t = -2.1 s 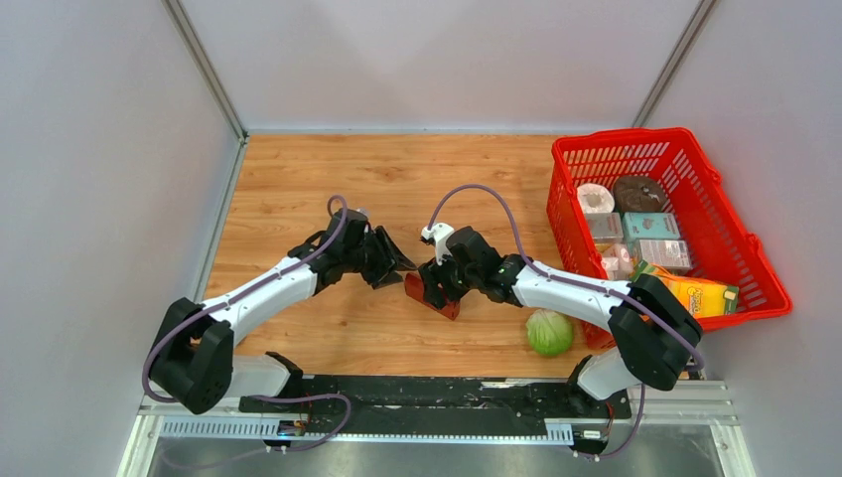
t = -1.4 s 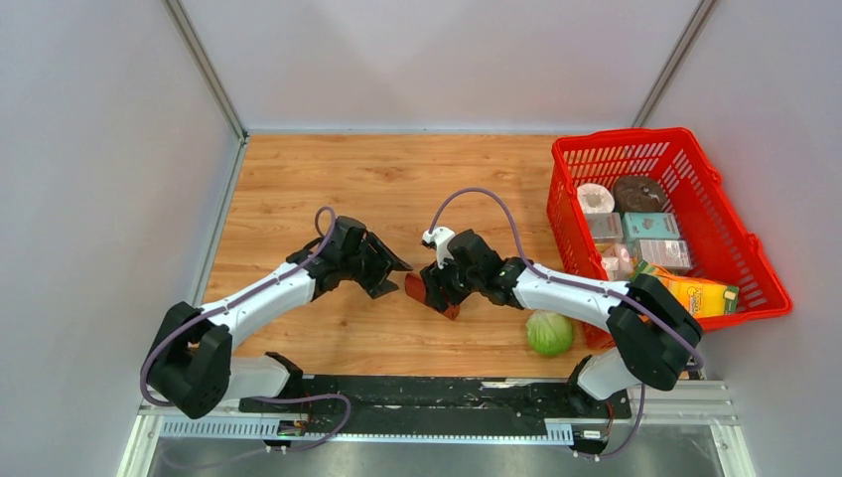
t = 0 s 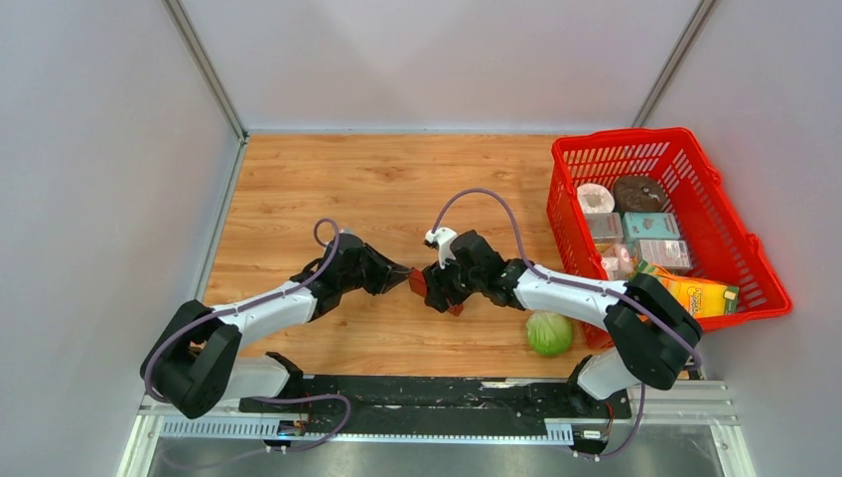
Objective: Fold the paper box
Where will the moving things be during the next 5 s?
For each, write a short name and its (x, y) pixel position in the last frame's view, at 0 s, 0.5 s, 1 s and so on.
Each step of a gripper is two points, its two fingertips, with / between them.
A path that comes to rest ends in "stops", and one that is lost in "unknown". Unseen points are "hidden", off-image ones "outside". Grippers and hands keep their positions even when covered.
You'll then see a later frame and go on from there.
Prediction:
red paper box: (437, 291) (439, 290) (440, 289) (441, 288) (441, 288) (439, 294) (437, 300) hidden hidden (454, 256) (470, 251)
robot's left gripper: (406, 274)/(408, 271) (412, 271)/(413, 270) (413, 270)/(414, 269) (414, 269)/(414, 268) (415, 268)/(416, 268) (387, 297)/(396, 291) (356, 286)/(371, 283) (332, 299)/(347, 297) (328, 307)/(342, 307) stops
robot's right gripper: (426, 302)/(442, 289) (442, 290)/(465, 285) (460, 296)/(471, 295) (460, 295)/(473, 295) (460, 297)/(469, 297) (455, 319)/(474, 316) (442, 309)/(463, 293) (441, 319)/(453, 301) (436, 308)/(447, 296) (441, 269)/(458, 261) (452, 240)/(468, 239)

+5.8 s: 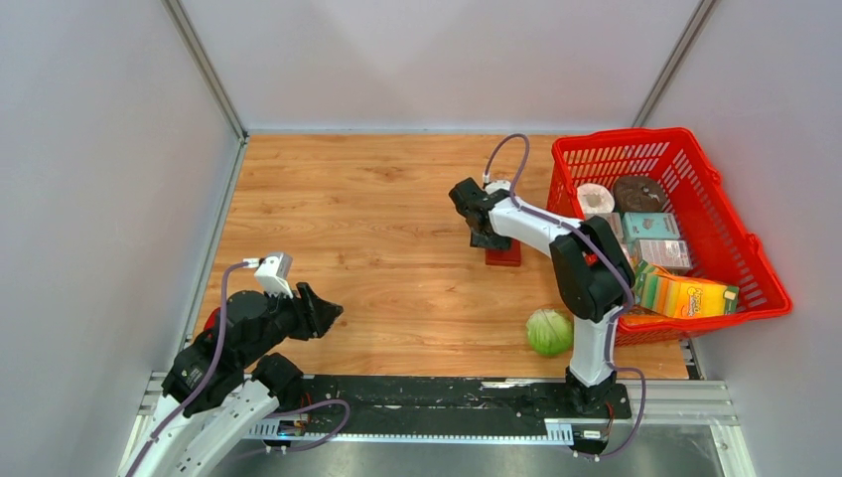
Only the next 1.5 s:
robot's right gripper: (489, 246)/(507, 247) (501, 251)/(519, 250) (502, 250)/(522, 248) (455, 235)/(481, 231)

